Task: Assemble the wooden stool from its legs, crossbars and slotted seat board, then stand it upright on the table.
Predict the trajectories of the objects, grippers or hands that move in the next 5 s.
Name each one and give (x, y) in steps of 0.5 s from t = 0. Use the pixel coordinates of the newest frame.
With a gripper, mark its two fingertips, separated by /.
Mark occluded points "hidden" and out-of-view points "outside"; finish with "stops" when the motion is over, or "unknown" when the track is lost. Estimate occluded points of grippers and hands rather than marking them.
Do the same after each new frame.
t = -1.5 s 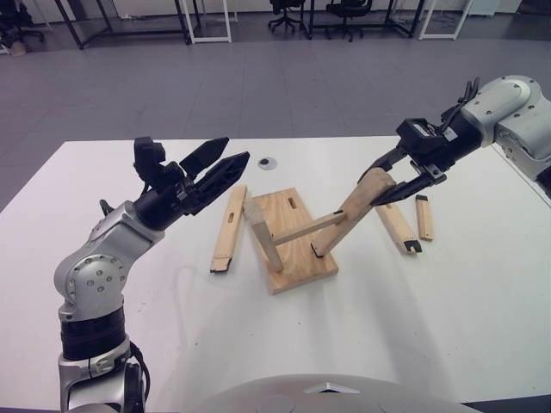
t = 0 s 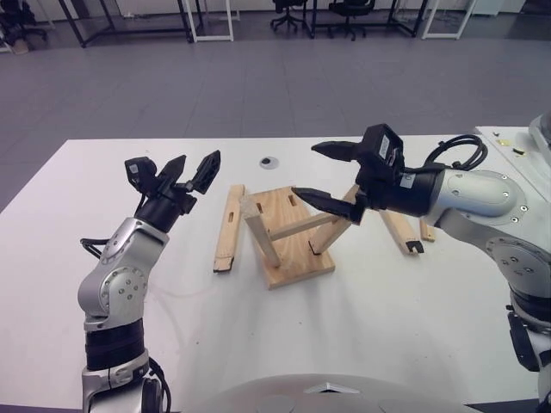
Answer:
slotted wooden seat board: (289, 236) (294, 236) (299, 236) (299, 236) (299, 235) (301, 234) (303, 233) (321, 238) (344, 245) (367, 252) (368, 252)
wooden stool leg: (262, 233) (284, 235) (306, 237) (306, 236) (309, 235) (314, 234) (320, 233) (357, 230) (402, 227) (447, 223) (452, 218)
wooden stool leg: (348, 211) (357, 203) (366, 196) (365, 197) (366, 196) (369, 193) (371, 190) (378, 185) (386, 179) (394, 173) (389, 171)
short wooden crossbar: (304, 225) (318, 223) (331, 221) (331, 221) (333, 220) (338, 216) (342, 213) (364, 209) (392, 204) (419, 199) (418, 197)
wooden stool leg: (394, 215) (394, 215) (394, 215) (394, 215) (394, 215) (394, 215) (394, 215) (398, 214) (402, 213) stops
left gripper: (185, 156)/(219, 151) (186, 153)/(219, 148) (186, 150)/(220, 146) (190, 146)/(224, 144) (200, 150)/(234, 150) (218, 164)/(254, 170) (237, 179)/(273, 190) (243, 182)/(280, 194) (246, 183)/(283, 194) stops
right gripper: (291, 189)/(311, 148) (309, 202)/(325, 162) (328, 214)/(339, 176) (329, 204)/(343, 167) (338, 192)/(355, 158) (359, 177)/(379, 146) (380, 161)/(403, 134) (378, 144)/(403, 111) (371, 125)/(397, 85) (364, 107)/(390, 59) (380, 170)/(400, 129)

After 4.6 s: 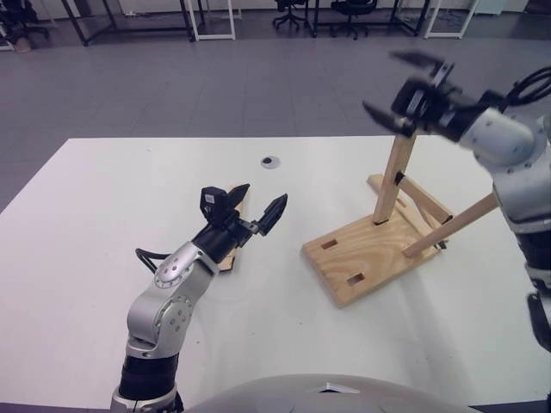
slotted wooden seat board: (372, 253) (367, 252) (362, 251) (336, 235) (311, 219) (314, 226) (330, 231) stops
wooden stool leg: (456, 223) (451, 217) (446, 212) (409, 188) (372, 165) (368, 161) (373, 159) stops
wooden stool leg: (395, 172) (387, 171) (380, 170) (346, 155) (313, 141) (302, 146) (303, 155) stops
short wooden crossbar: (424, 198) (417, 196) (409, 194) (375, 175) (341, 156) (334, 157) (338, 161) stops
wooden stool leg: (406, 212) (403, 211) (399, 211) (392, 199) (384, 187) stops
short wooden crossbar: (430, 218) (426, 218) (423, 218) (425, 217) (428, 216) (429, 216) (429, 216) (430, 218) (426, 217) (422, 215) (418, 214)
left gripper: (250, 184)/(287, 194) (248, 187)/(285, 197) (245, 190)/(282, 200) (247, 186)/(270, 209) (248, 182)/(258, 217) (270, 204)/(271, 246) (290, 210)/(294, 254) (232, 205)/(262, 225) (223, 211)/(255, 225) (214, 216)/(249, 225) (205, 222)/(243, 225)
right gripper: (362, 103)/(389, 53) (385, 186)/(403, 148) (407, 269)/(417, 243) (375, 246)/(389, 225) (342, 223)/(360, 207) (337, 214)/(357, 201) (337, 213)/(358, 200) (394, 198)/(421, 187) (399, 208)/(423, 200) (405, 218)/(426, 213) (410, 228)/(428, 225)

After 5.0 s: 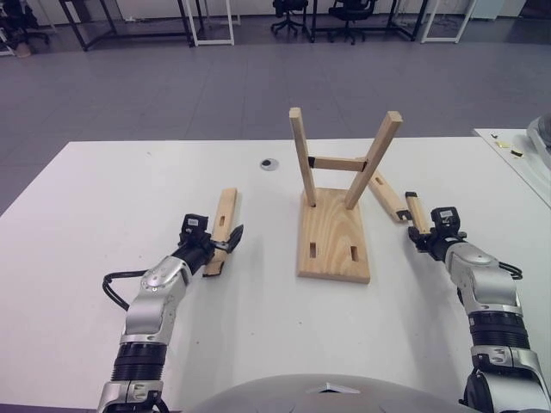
wooden stool leg: (220, 231) (221, 230) (221, 230) (221, 230) (220, 230) (220, 230) (221, 230) (220, 229) (214, 231) (209, 237) (199, 247)
short wooden crossbar: (418, 214) (388, 132) (358, 49) (319, 12) (286, 31) (283, 34) (235, 122) (208, 183) (208, 198) (201, 206) (188, 219)
left gripper: (205, 222)/(243, 225) (216, 137)/(250, 138) (226, 51)/(258, 52) (240, 0)/(268, 0) (250, 0)/(272, 0) (247, 0)/(261, 0) (216, 90)/(226, 92) (199, 153)/(207, 157) (200, 170)/(209, 172) (193, 179)/(201, 181) (178, 195)/(187, 196)
right gripper: (410, 228)/(428, 225) (381, 146)/(401, 139) (352, 65)/(374, 52) (321, 40)/(343, 23) (301, 77)/(320, 59) (300, 81)/(319, 61) (300, 107)/(319, 85) (301, 120)/(321, 98) (305, 114)/(326, 94) (308, 110)/(329, 91) (310, 109)/(332, 90)

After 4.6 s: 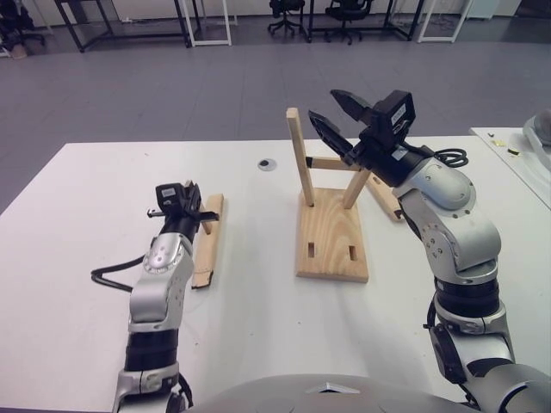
wooden stool leg: (208, 239) (196, 250) (188, 250) (190, 253) (193, 252) (191, 238) (193, 238) (195, 241) stops
short wooden crossbar: (199, 208) (185, 221) (176, 222) (178, 223) (190, 223) (187, 216) (184, 212) (185, 214) (185, 214) (187, 213) (193, 214)
left gripper: (189, 182)/(197, 184) (176, 198)/(184, 199) (172, 232)/(197, 231) (178, 233)/(205, 236) (186, 230)/(205, 237) (184, 219)/(200, 224) (187, 220)/(207, 226) (187, 220)/(214, 225) (177, 206)/(206, 209) (178, 192)/(195, 194) (185, 191)/(196, 192)
right gripper: (308, 110)/(330, 91) (311, 108)/(333, 89) (313, 105)/(336, 87) (317, 104)/(341, 88) (319, 101)/(343, 85) (319, 101)/(343, 84) (319, 101)/(343, 85) (316, 106)/(341, 89) (315, 111)/(339, 96) stops

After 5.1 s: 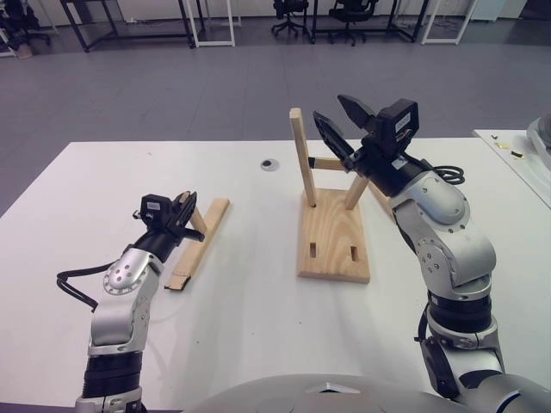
wooden stool leg: (199, 243) (199, 243) (199, 243) (214, 224) (251, 176) (288, 129) (315, 105) (326, 117) (332, 130) (356, 173) (380, 207)
short wooden crossbar: (194, 214) (192, 213) (192, 214) (200, 192) (220, 136) (240, 80) (256, 51) (264, 62) (272, 84) (307, 164) (332, 204)
left gripper: (187, 192)/(196, 193) (190, 229)/(203, 231) (182, 241)/(205, 245) (187, 233)/(214, 239) (212, 195)/(235, 205) (238, 157)/(255, 171) (256, 139)/(270, 155) (263, 151)/(275, 168) (258, 170)/(268, 185) (226, 225)/(233, 232) (236, 227)/(244, 237)
right gripper: (313, 111)/(337, 96) (314, 112)/(338, 97) (316, 115)/(340, 100) (322, 109)/(343, 97) (333, 88)/(350, 84) (345, 67)/(356, 70) (357, 57)/(359, 64) (368, 62)/(357, 68) (364, 82)/(357, 82) (359, 147)/(363, 129) (378, 189)/(378, 167)

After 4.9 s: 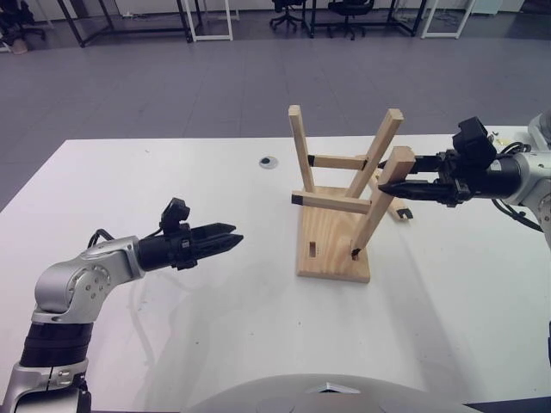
slotted wooden seat board: (332, 232) (332, 233) (333, 227) (325, 237) (319, 238) (313, 234) stops
wooden stool leg: (373, 159) (373, 161) (373, 156) (359, 165) (353, 165) (349, 162) (352, 162) stops
wooden stool leg: (302, 157) (303, 157) (305, 152) (290, 164) (284, 165) (281, 161) (283, 159) stops
short wooden crossbar: (337, 162) (337, 163) (339, 159) (325, 168) (318, 169) (315, 165) (317, 164) stops
wooden stool leg: (380, 206) (379, 211) (385, 209) (383, 222) (375, 223) (365, 220) (368, 222) stops
wooden stool leg: (383, 186) (382, 187) (382, 187) (382, 189) (380, 188) (379, 188) (382, 187) (391, 180) (425, 145) (405, 73) (338, 153)
short wooden crossbar: (332, 202) (332, 209) (340, 206) (335, 223) (327, 224) (318, 220) (319, 223) stops
left gripper: (236, 227)/(244, 237) (237, 228)/(245, 238) (244, 229)/(252, 240) (250, 232)/(257, 243) (255, 230)/(264, 241) (262, 230)/(271, 240) (262, 230)/(271, 240) (250, 220)/(260, 227) (197, 164)/(208, 168) (204, 10)/(214, 10) (263, 51)/(272, 52)
right gripper: (378, 187)/(378, 165) (377, 196)/(376, 175) (390, 197)/(387, 178) (389, 216)/(383, 195) (380, 216)/(374, 195) (369, 213)/(368, 194) (382, 217)/(392, 202) (398, 207)/(417, 198) (429, 146)/(451, 144) (441, 0)/(457, 0) (448, 0)/(461, 0)

